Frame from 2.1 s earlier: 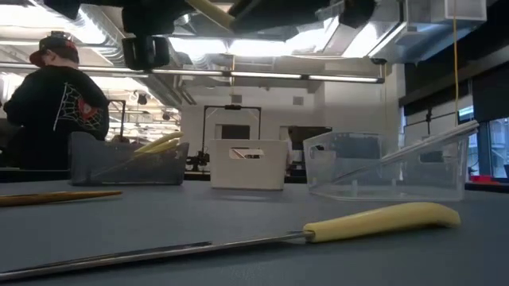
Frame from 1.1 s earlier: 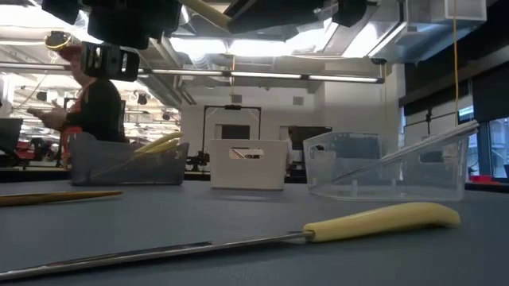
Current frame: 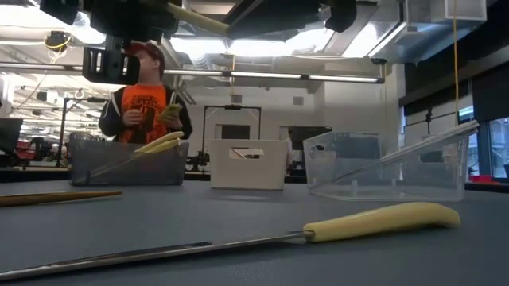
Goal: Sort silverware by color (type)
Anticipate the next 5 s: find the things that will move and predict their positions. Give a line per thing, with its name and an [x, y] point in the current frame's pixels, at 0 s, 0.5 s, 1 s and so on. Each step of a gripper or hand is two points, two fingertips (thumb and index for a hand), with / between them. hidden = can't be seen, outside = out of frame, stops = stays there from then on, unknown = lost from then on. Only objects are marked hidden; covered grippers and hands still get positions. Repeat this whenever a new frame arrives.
yellow-handled knife: [169, 10] [157, 16] [165, 45] [186, 74] [157, 86] [142, 119] [131, 145] [130, 146] [130, 154] stops
green phone: [169, 114] [142, 95] [134, 99] [126, 89] [150, 94] [162, 86] [154, 81] [155, 84] [153, 83] [159, 83] [164, 83]
hand on the left: [138, 111]/[142, 118] [130, 104]/[136, 110] [121, 98]/[127, 104] [131, 90]/[124, 95] [151, 94]/[145, 98] [161, 89]/[157, 97] [156, 87]/[153, 95] [156, 89]/[153, 97] [156, 88]/[154, 96] [161, 89]/[160, 97] [166, 91]/[166, 98]
hand on the right: [170, 112]/[160, 118] [146, 87]/[135, 95] [151, 96]/[139, 102] [137, 89]/[124, 95] [159, 92]/[146, 97] [185, 75]/[161, 88] [183, 73]/[158, 87] [179, 74]/[155, 87] [184, 74]/[159, 88] [189, 75]/[165, 90] [193, 75]/[169, 91]
robot's left gripper: [171, 12]/[172, 5] [180, 24]/[181, 18] [203, 52]/[204, 47] [218, 75]/[219, 72] [180, 89]/[181, 88] [157, 123]/[159, 122] [145, 150]/[146, 150] [144, 151]/[147, 150] [141, 153]/[147, 151] [141, 153]/[149, 150] [144, 141]/[152, 138]
robot's right gripper: [228, 31]/[223, 28] [230, 37]/[221, 29] [257, 28]/[248, 21] [301, 37]/[292, 34] [303, 36]/[294, 35] [297, 30]/[288, 30] stops

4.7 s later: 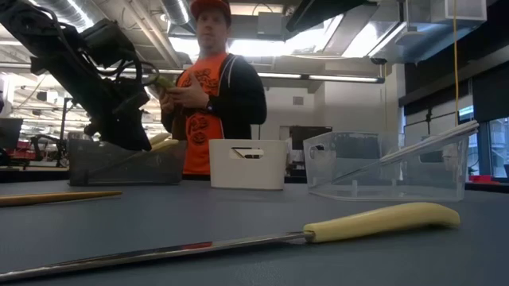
robot's left gripper: [141, 152]/[149, 149] [149, 126]/[155, 120] [162, 87]/[164, 75] [164, 44]/[164, 31] [126, 51]/[128, 35] [12, 136]/[16, 128] [21, 176]/[26, 174] [49, 183]/[56, 182] [53, 183]/[61, 181] [32, 208]/[38, 209] [35, 208]/[40, 210]

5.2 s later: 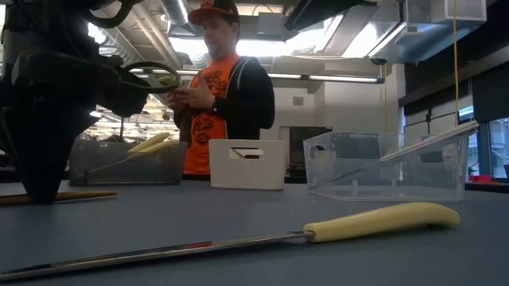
gold knife: [43, 198] [45, 198] [70, 189] [156, 160] [242, 130] [295, 96] [307, 86] [288, 87] [265, 116] [248, 133] [243, 132]
hand on the right: [200, 75]/[175, 91] [199, 75]/[175, 91] [197, 79]/[173, 92] [196, 80]/[174, 92] [196, 81]/[174, 92] [196, 82]/[173, 95] [195, 82]/[173, 95] [194, 82]/[172, 94] [192, 82]/[170, 94] [190, 84]/[170, 93] [189, 87]/[171, 94]
robot's left gripper: [36, 209]/[39, 210] [39, 209]/[41, 209] [88, 187]/[90, 187] [164, 168]/[166, 167] [271, 113]/[273, 109] [310, 69]/[311, 66] [301, 68]/[303, 66] [282, 66]/[282, 64] [260, 106]/[262, 105] [250, 118]/[252, 117] [242, 125]/[244, 124]
robot's right gripper: [295, 28]/[287, 29] [295, 28]/[287, 29] [295, 28]/[287, 29] [295, 29]/[288, 30] [316, 1]/[307, 5] outside/[333, 4] outside/[337, 0] [354, 15]/[341, 23] [338, 9]/[324, 22] [328, 6]/[315, 19] outside/[312, 13]

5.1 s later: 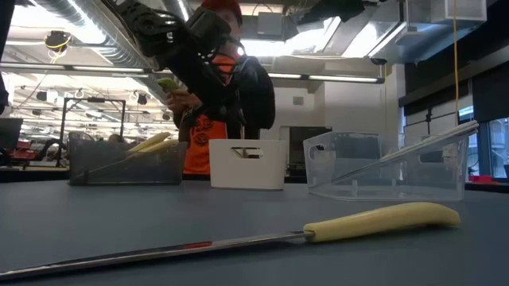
gold knife: [242, 131] [243, 133] [246, 140] [250, 146] [252, 152] [251, 158] [250, 163] stops
green phone: [169, 86] [168, 87] [165, 87] [162, 88] [160, 89] [160, 90] [160, 90] [161, 89] [162, 89] [169, 86] [173, 87]
hand on the left: [173, 92]/[169, 98] [172, 92]/[169, 98] [171, 91]/[165, 97] [169, 90]/[161, 96] [169, 89]/[157, 95] [169, 90]/[157, 95] [169, 91]/[157, 96] [169, 91]/[157, 96] [169, 90]/[159, 95] [173, 91]/[167, 96] [175, 90]/[169, 95]
hand on the right: [189, 87]/[172, 94] [188, 87]/[170, 95] [189, 89]/[174, 96] [189, 91]/[178, 97] [189, 92]/[181, 98] [189, 91]/[181, 98] [190, 90]/[182, 97] [195, 89]/[185, 97] [192, 88]/[180, 98] [197, 81]/[174, 94] [201, 79]/[178, 92]
robot's left gripper: [242, 124]/[243, 123] [240, 121]/[242, 120] [241, 120]/[243, 118] [247, 131]/[249, 129] [246, 132]/[248, 131] [245, 136]/[253, 130] [244, 137]/[256, 129] [252, 101]/[262, 94] [249, 52]/[255, 42] [246, 29]/[247, 12] [239, 9]/outside
robot's right gripper: outside/[312, 13] outside/[312, 13] [324, 1]/[312, 14] outside/[311, 13] outside/[311, 13] outside/[311, 13] outside/[311, 13] outside/[315, 7] outside outside [441, 38]/[382, 69]

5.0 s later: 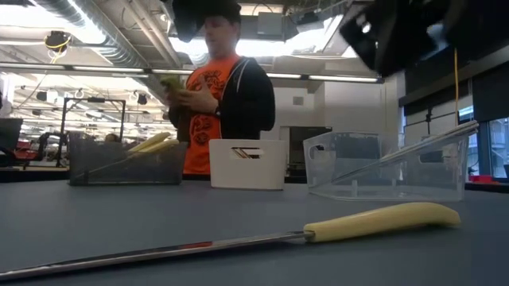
yellow-handled knife: [254, 239] [254, 239] [254, 239] [254, 239] [251, 235] [207, 121] [184, 29] [168, 10] [155, 8] [142, 7] [127, 17]
green phone: [173, 87] [164, 95] [157, 100] [153, 110] [154, 111] [156, 112] [157, 111] stops
hand on the left: [175, 90]/[169, 95] [169, 98]/[162, 104] [163, 103]/[157, 108] [161, 112]/[155, 117] [162, 113]/[157, 118] [164, 114]/[158, 118] [165, 112]/[160, 117] stops
hand on the right: [201, 79]/[178, 92] [188, 90]/[165, 102] [178, 97]/[159, 105] [169, 110]/[157, 116] [169, 110]/[159, 116] [171, 111]/[161, 118] stops
robot's left gripper: [239, 9]/outside [237, 5]/outside [237, 6]/outside [236, 7]/outside [236, 7]/outside outside outside [208, 15]/outside [197, 44]/[199, 16] [194, 43]/[196, 14] [194, 38]/[196, 20]
robot's right gripper: [441, 38]/[382, 69] [446, 160]/[388, 164] [432, 231]/[382, 218] [431, 236]/[384, 222] [416, 230]/[401, 226] [356, 150]/[342, 148] [262, 42]/[254, 38] [239, 63]/[234, 59] [233, 59]/[228, 54] [209, 29]/[206, 24] [208, 28]/[205, 23]

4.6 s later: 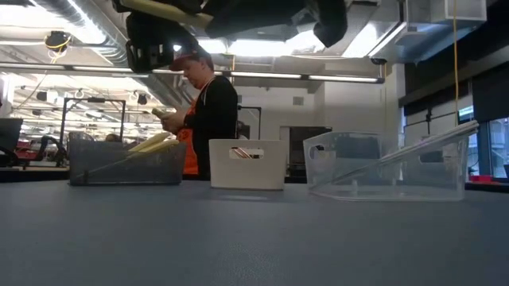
yellow-handled knife: [139, 6] [124, 20] [122, 26] [123, 31] [131, 47] [155, 70] [171, 68] [165, 85] [149, 122] [142, 147] [142, 149]
robot's left gripper: [194, 43]/[196, 14] [194, 36]/[195, 24] [197, 38]/[197, 28] [199, 41]/[201, 32] [205, 57]/[207, 49] [213, 72]/[215, 67] [206, 59]/[208, 56] [192, 75]/[195, 74] [179, 114]/[182, 113] [166, 141]/[169, 140] [165, 143]/[168, 141]
robot's right gripper: [208, 28]/[205, 22] [208, 28]/[205, 22] [208, 29]/[203, 19] [205, 25]/[196, 8] [206, 22]/[197, 6] outside outside outside outside [405, 25]/[397, 34] [417, 52]/[409, 61]

